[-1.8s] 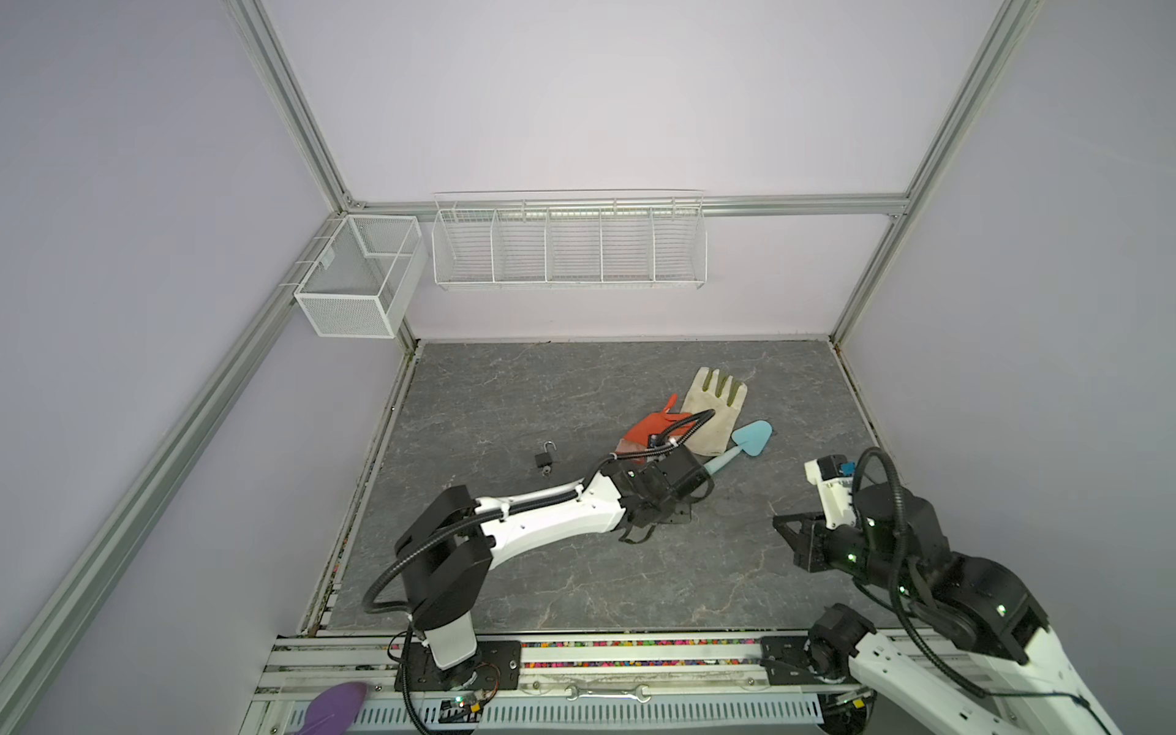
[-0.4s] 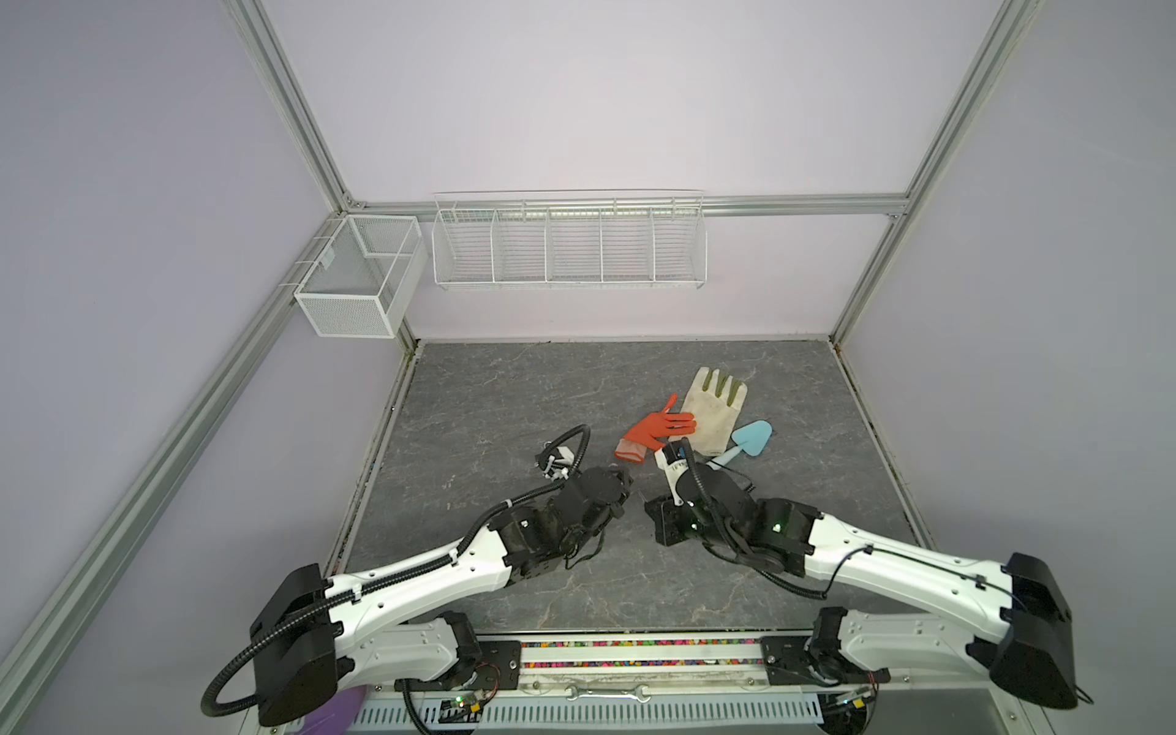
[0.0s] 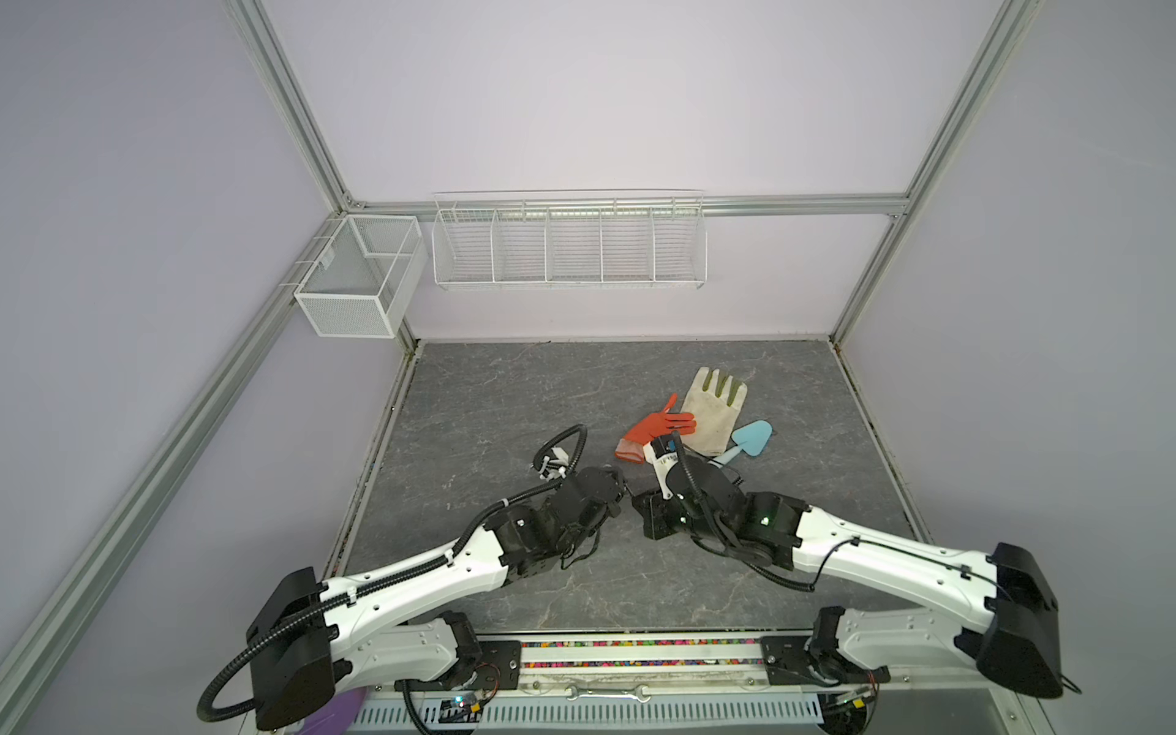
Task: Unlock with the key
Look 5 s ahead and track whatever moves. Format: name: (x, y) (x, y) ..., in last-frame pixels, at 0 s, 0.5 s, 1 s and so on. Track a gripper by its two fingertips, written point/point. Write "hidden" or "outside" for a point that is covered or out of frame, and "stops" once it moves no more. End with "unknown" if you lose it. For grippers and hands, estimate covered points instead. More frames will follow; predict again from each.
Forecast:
left gripper: (627, 483)/(621, 492) (627, 483)/(621, 492) (627, 483)/(621, 492) (629, 480)/(623, 489) (633, 478)/(628, 487) (634, 476)/(628, 485) (632, 464)/(630, 475) (628, 453)/(629, 465) (622, 447)/(625, 461) (616, 449)/(620, 468) (621, 455)/(625, 471)
right gripper: (634, 498)/(636, 507) (633, 498)/(635, 507) (632, 498)/(634, 507) (633, 496)/(635, 505) (637, 488)/(639, 498) (638, 485)/(639, 495) (638, 475)/(639, 483) (634, 465)/(636, 472) (630, 459)/(632, 466) (635, 457)/(637, 464) (650, 456)/(653, 464)

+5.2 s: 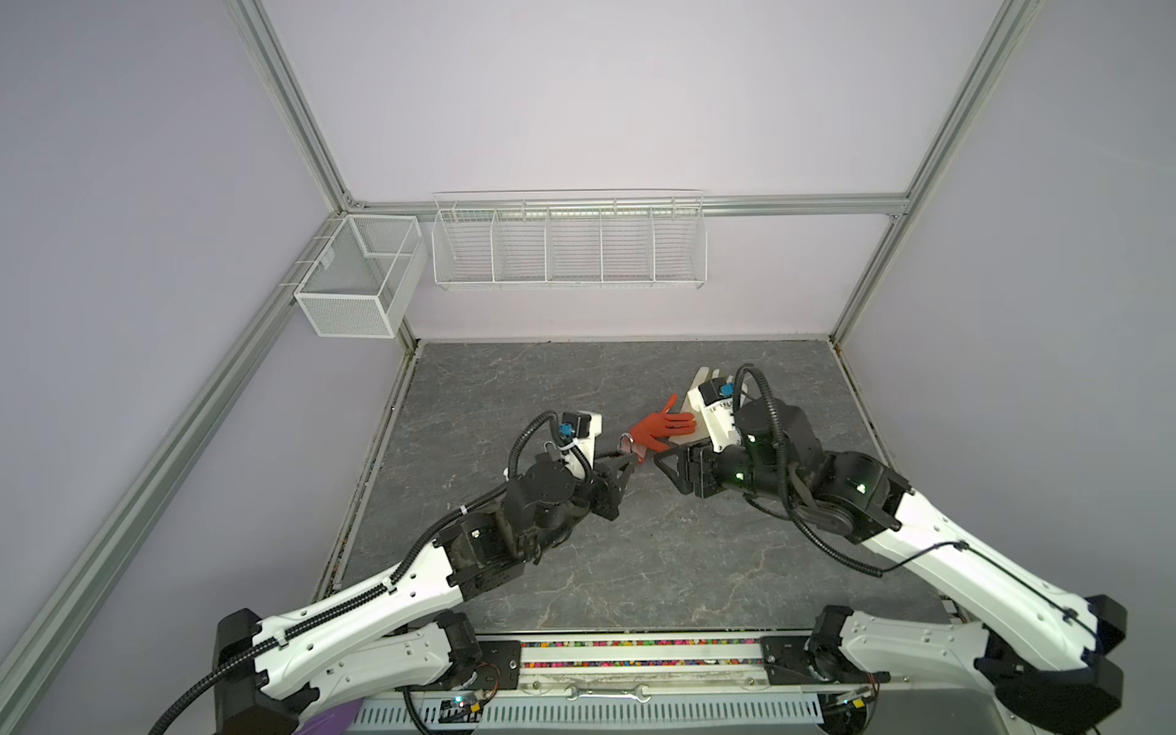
blue padlock: (625, 459) hidden hidden hidden hidden (645, 480) (645, 480) (645, 479) (645, 477) (643, 476) (614, 485)
left gripper: (625, 458)/(628, 470) (645, 472)/(649, 485) (648, 476)/(651, 487) (650, 478)/(655, 489) (649, 478)/(655, 489) (643, 478)/(652, 489) (641, 478)/(650, 489) (641, 477)/(650, 488) (639, 475)/(648, 486) (638, 472)/(647, 483) (615, 474)/(614, 491)
right gripper: (654, 456)/(658, 465) (650, 459)/(654, 470) (642, 461)/(648, 474) (644, 459)/(651, 476) (650, 459)/(657, 476) (661, 465)/(664, 476) (667, 468)/(669, 477) (661, 469)/(664, 477) (660, 469)/(661, 476) (660, 469)/(662, 476) (682, 463)/(684, 472)

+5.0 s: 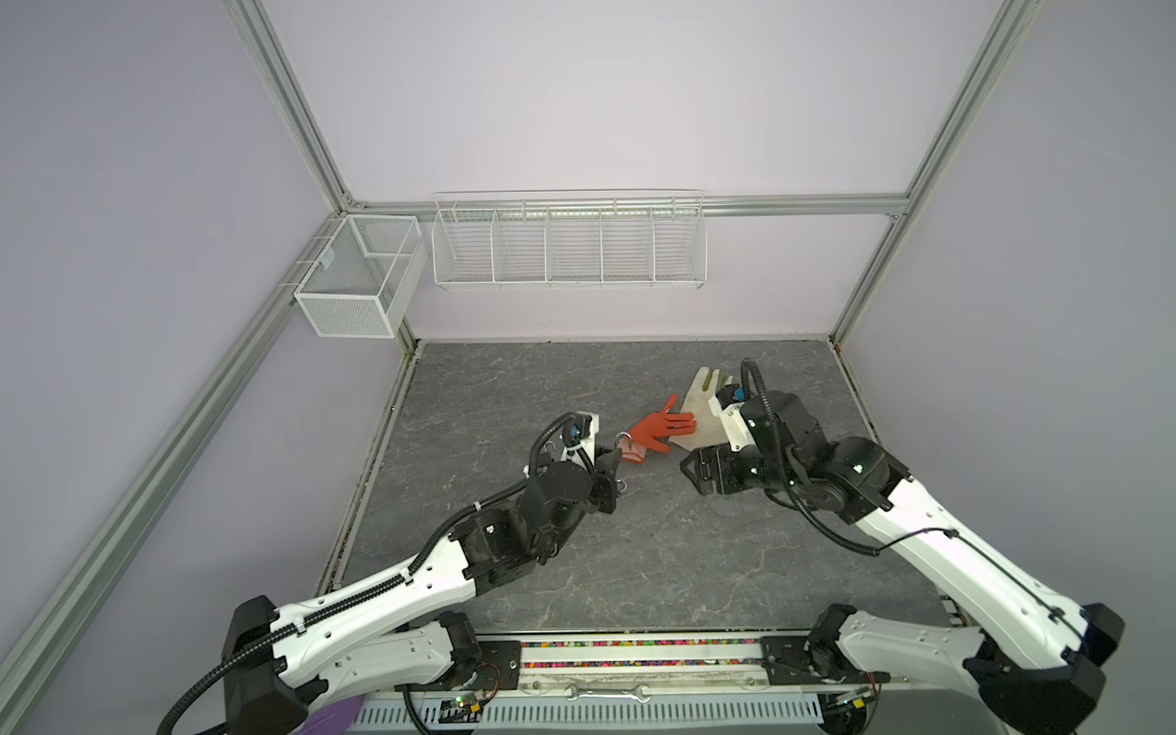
left gripper: (616, 474)/(614, 491) (599, 470)/(592, 478) (599, 465)/(588, 470) (589, 469)/(576, 472) (582, 472)/(570, 474) (583, 470)/(570, 472) (587, 457)/(574, 460) (565, 459)/(554, 466) (527, 475)/(520, 485) (513, 490)/(505, 499) (508, 495)/(501, 505)
right gripper: (682, 463)/(684, 472) (678, 483)/(684, 494) (670, 489)/(677, 500) (667, 491)/(673, 502) (665, 492)/(671, 503) (664, 492)/(670, 503) (657, 487)/(664, 499) (616, 485)/(622, 500) (561, 493)/(565, 509) (541, 501)/(548, 512) (535, 503)/(544, 513)

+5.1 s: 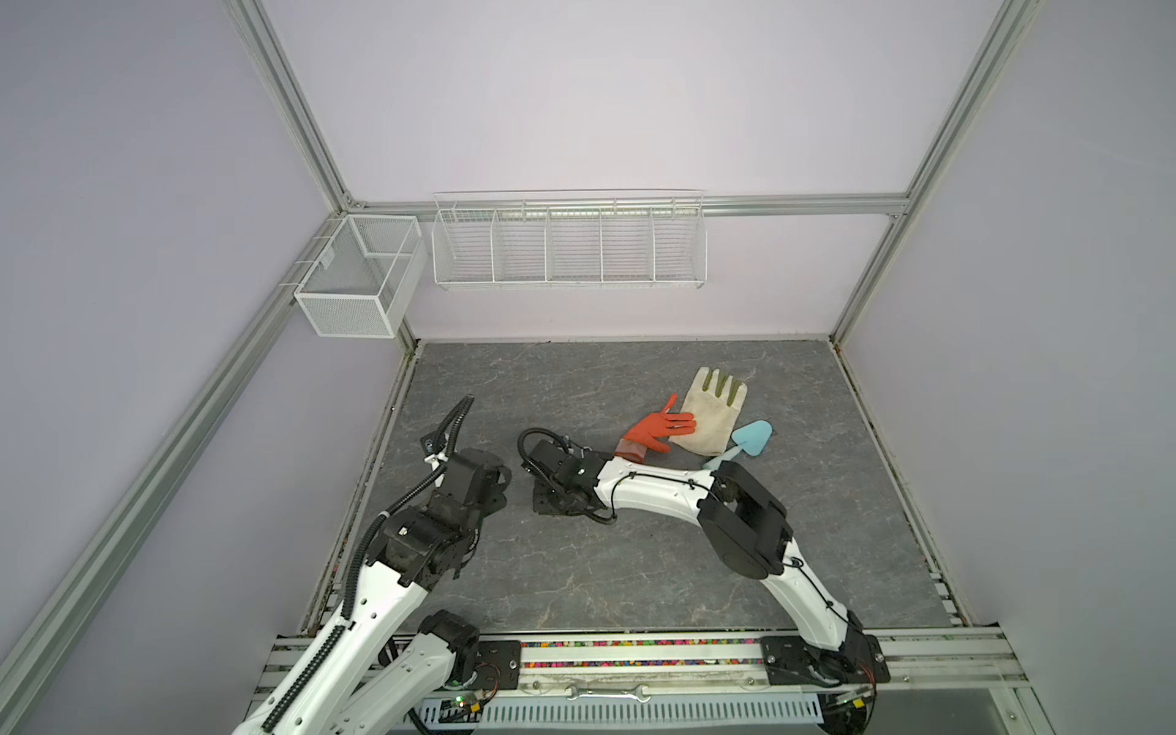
left gripper: (507, 496)/(500, 505) (507, 496)/(500, 505) (507, 496)/(500, 505) (511, 496)/(503, 505) (528, 482)/(526, 498) (568, 469)/(563, 486) (597, 459)/(587, 485) (601, 457)/(593, 483) (593, 452)/(590, 478) (582, 449)/(584, 476) (572, 448)/(577, 476)
right gripper: (535, 503)/(544, 513) (531, 504)/(539, 513) (529, 505)/(535, 513) (538, 509)/(544, 516) (571, 511)/(575, 518) (609, 498)/(612, 505) (632, 471)/(633, 478) (624, 459)/(626, 467) (604, 453)/(606, 461) (586, 452)/(588, 460) (575, 458)/(577, 465)

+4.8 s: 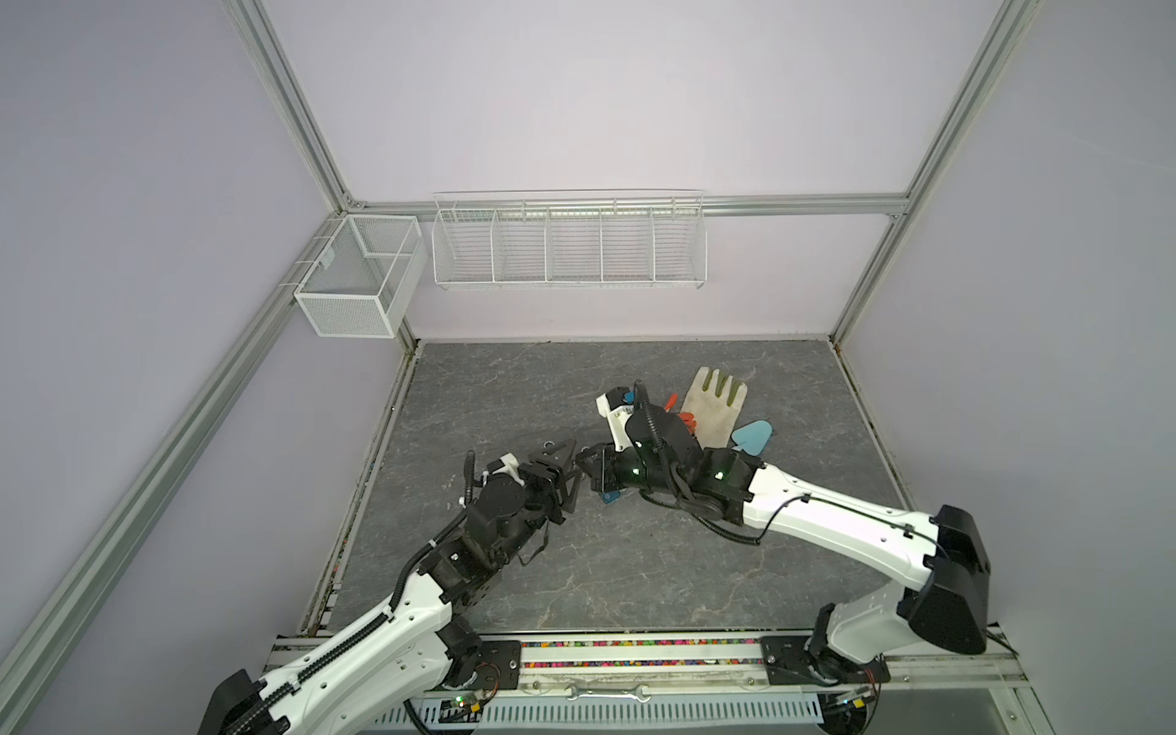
small metal key: hidden hidden (577, 469) (576, 470) (580, 460) (595, 448) (616, 448) (630, 454) stops
left gripper: (573, 447)/(579, 476) (570, 450)/(575, 476) (568, 452)/(573, 470) (565, 459)/(569, 470) (564, 451)/(568, 460) (584, 431)/(584, 445) (614, 426)/(613, 440) (623, 439)/(625, 448) stops
right gripper: (577, 456)/(579, 463) (573, 461)/(575, 469) (579, 463)/(581, 470) (580, 463)/(583, 472) (592, 458)/(594, 466) (622, 465)/(624, 472) (640, 476)/(639, 484) (635, 462)/(632, 473) (634, 458)/(631, 467) stops

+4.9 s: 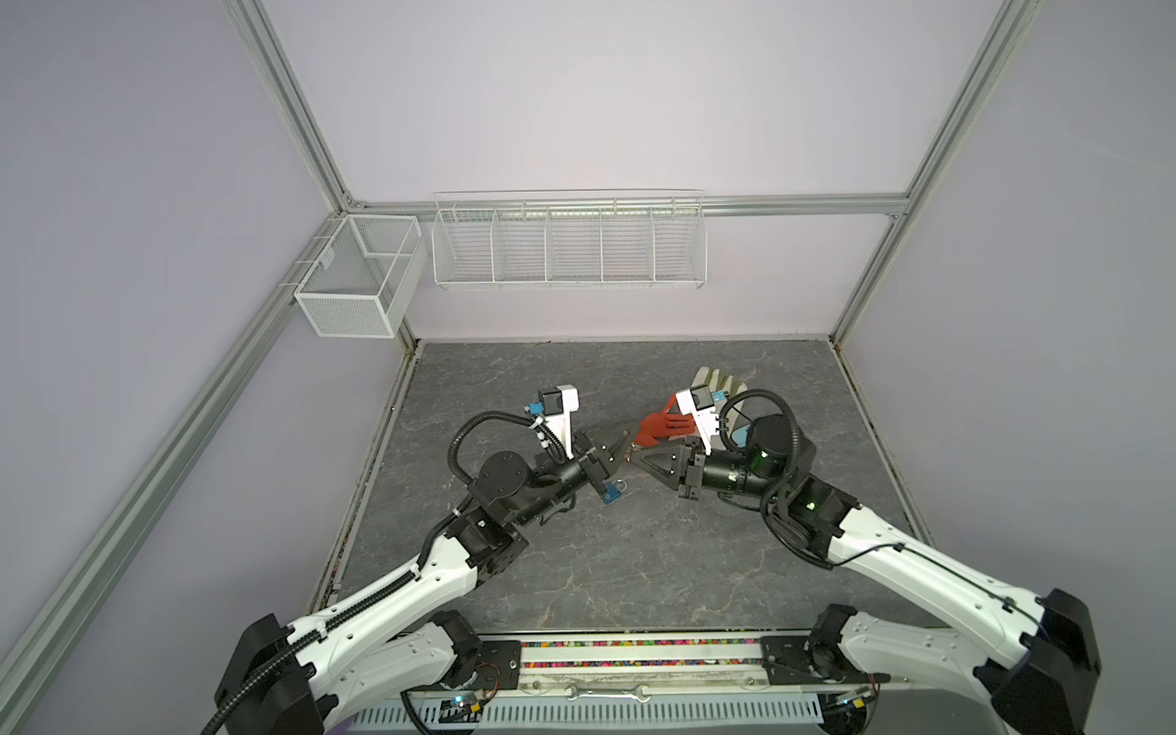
small metal key: (632, 452) (637, 453) (656, 461) (671, 483) (678, 487) (681, 486) (682, 485) (686, 486) stops
left gripper: (627, 434)/(630, 447) (615, 424)/(623, 444) (590, 432)/(612, 435) (605, 469)/(606, 488) (619, 480)/(614, 497) (630, 489)/(621, 500) (641, 500)/(627, 505) (648, 497)/(633, 503) (652, 496)/(637, 502) (651, 485)/(638, 491) (635, 478)/(624, 486)
right gripper: (634, 454)/(634, 461) (639, 459)/(639, 466) (661, 470)/(661, 478) (675, 492)/(675, 498) (682, 496)/(682, 503) (684, 496)/(684, 503) (685, 496)/(685, 502) (690, 496)/(690, 503) stops

